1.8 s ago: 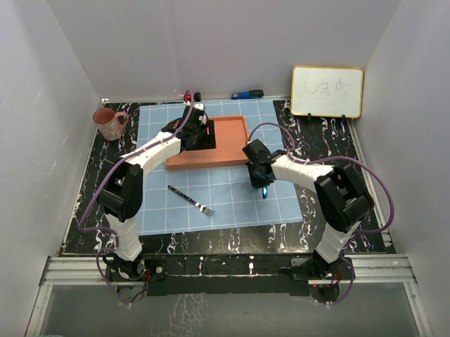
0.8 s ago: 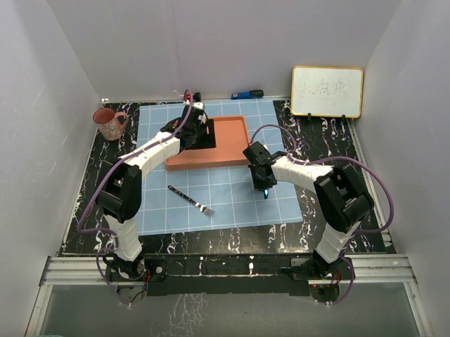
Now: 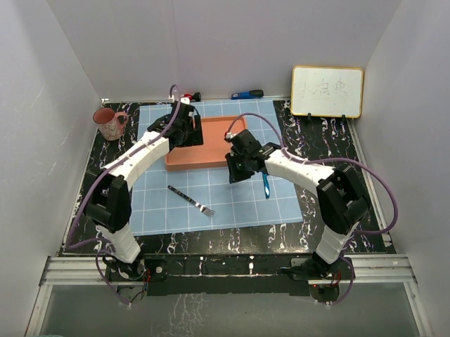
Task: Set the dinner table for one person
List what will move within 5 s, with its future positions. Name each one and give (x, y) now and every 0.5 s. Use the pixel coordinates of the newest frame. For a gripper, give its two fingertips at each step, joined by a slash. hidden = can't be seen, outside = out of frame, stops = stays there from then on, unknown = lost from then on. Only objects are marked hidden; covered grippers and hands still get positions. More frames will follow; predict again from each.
black-handled fork: (192, 201) (192, 201) (192, 201) (192, 201) (192, 201) (191, 201) (196, 195) (202, 187) (204, 174) (201, 175) (205, 167)
robot's left gripper: (179, 142)/(197, 140) (104, 137)/(123, 125) (113, 149)/(132, 137) (118, 147)/(137, 136) (123, 147)/(141, 135) (125, 147)/(143, 135) (125, 147)/(144, 135) (128, 146)/(146, 135) (144, 146)/(159, 137) (182, 144)/(197, 139) (173, 151)/(191, 145)
robot's right gripper: (230, 182)/(233, 181) (214, 195)/(218, 193) (190, 198)/(197, 192) (189, 202)/(196, 196) (186, 203)/(192, 197) (187, 201)/(189, 200) (193, 192)/(195, 191) (198, 185)/(200, 183) (200, 171)/(202, 169) (196, 172)/(198, 170) (205, 162)/(207, 160)

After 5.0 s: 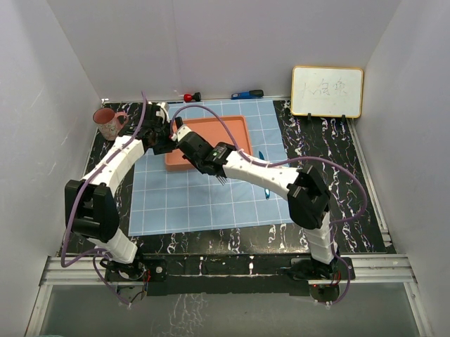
black-handled fork: (205, 166) (203, 162) (202, 158) (200, 154) (197, 155) (194, 158) (190, 157) (177, 159) (156, 172) (157, 179) (157, 180)
robot's left gripper: (173, 151)/(191, 145) (176, 144)/(193, 137) (184, 143)/(193, 138) (189, 140)/(194, 137) (190, 144)/(195, 140) (193, 140)/(195, 139) (183, 136)/(185, 135) (172, 136)/(175, 135) (148, 153)/(151, 152) (151, 162)/(154, 162) (150, 165)/(153, 165)
robot's right gripper: (205, 162)/(207, 160) (205, 155)/(208, 153) (204, 153)/(206, 151) (202, 152)/(204, 150) (197, 151)/(200, 149) (195, 153)/(198, 151) (188, 152)/(194, 148) (184, 150)/(192, 145) (200, 135)/(209, 130) (200, 148)/(209, 143) (201, 151)/(210, 146)

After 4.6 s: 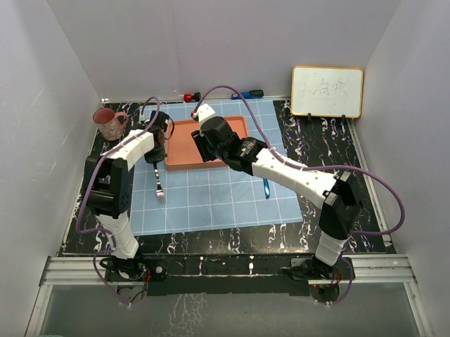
robot's left gripper: (152, 163)/(155, 162) (150, 165)/(153, 165) (146, 164)/(153, 163) (147, 154)/(149, 154) (152, 156)/(153, 155) (151, 158)/(152, 158) (150, 162)/(151, 162) (150, 165)/(152, 164) (148, 168)/(153, 167) (153, 173)/(158, 172) (154, 174)/(160, 174)
robot's right gripper: (201, 149)/(209, 144) (201, 152)/(210, 147) (199, 155)/(209, 148) (201, 156)/(206, 153) (202, 152)/(204, 151) (204, 155)/(206, 154) (207, 153)/(209, 152) stops

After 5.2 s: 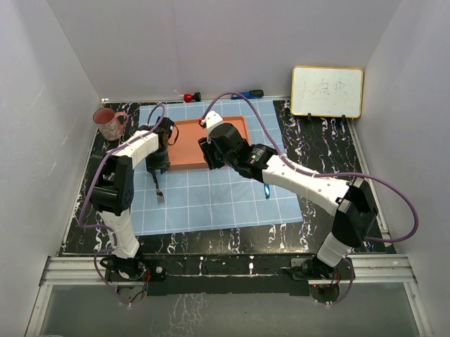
black-handled fork: (156, 182) (156, 182) (156, 181) (154, 179) (151, 175) (141, 167) (133, 166) (131, 174) (134, 182) stops
robot's left gripper: (153, 174)/(160, 173) (149, 180)/(157, 179) (153, 179)/(155, 179) (153, 178)/(155, 177) (150, 173)/(152, 172) (142, 163)/(143, 162) (121, 167)/(121, 165) (125, 177)/(125, 175) (128, 188)/(128, 186) (132, 190)/(128, 182) (133, 150)/(136, 140)

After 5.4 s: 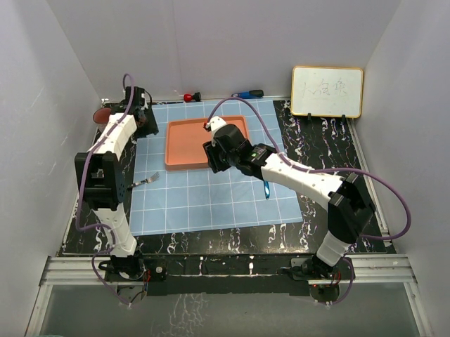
robot's left gripper: (146, 136)/(154, 133) (133, 150)/(142, 152) (130, 185)/(140, 188) (124, 185)/(134, 191) (120, 184)/(130, 187) (115, 174)/(123, 173) (97, 150)/(123, 141) (95, 152)/(117, 135) (71, 153)/(89, 130) (84, 154)/(102, 133) (98, 152)/(116, 133)
robot's right gripper: (209, 163)/(217, 159) (211, 164)/(219, 159) (212, 164)/(220, 159) (218, 173)/(227, 168) (217, 173)/(223, 168) (197, 189)/(198, 189) (158, 189)/(159, 188) (152, 198)/(153, 197) (154, 192)/(155, 191) (155, 189)/(156, 188) (156, 179)/(158, 178)

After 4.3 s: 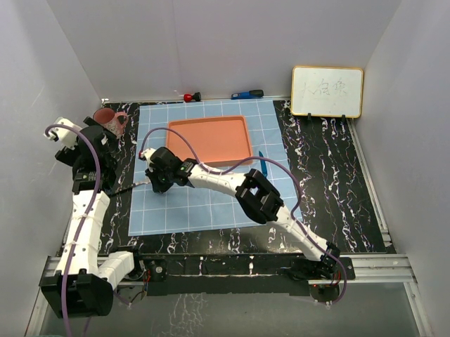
robot's left gripper: (79, 153)/(97, 131) (93, 153)/(111, 132) (99, 151)/(118, 132) (103, 153)/(121, 135) (105, 150)/(127, 135) (114, 142)/(138, 147) (100, 148)/(127, 159) (103, 168)/(129, 169) (107, 183)/(132, 184) (118, 178)/(138, 184) (114, 179)/(133, 184)
robot's right gripper: (154, 191)/(155, 189) (155, 184)/(156, 183) (156, 174)/(157, 173) (148, 171)/(149, 170) (147, 171)/(151, 170) (176, 162)/(183, 157) (212, 167)/(219, 164) (218, 176)/(225, 172) stops

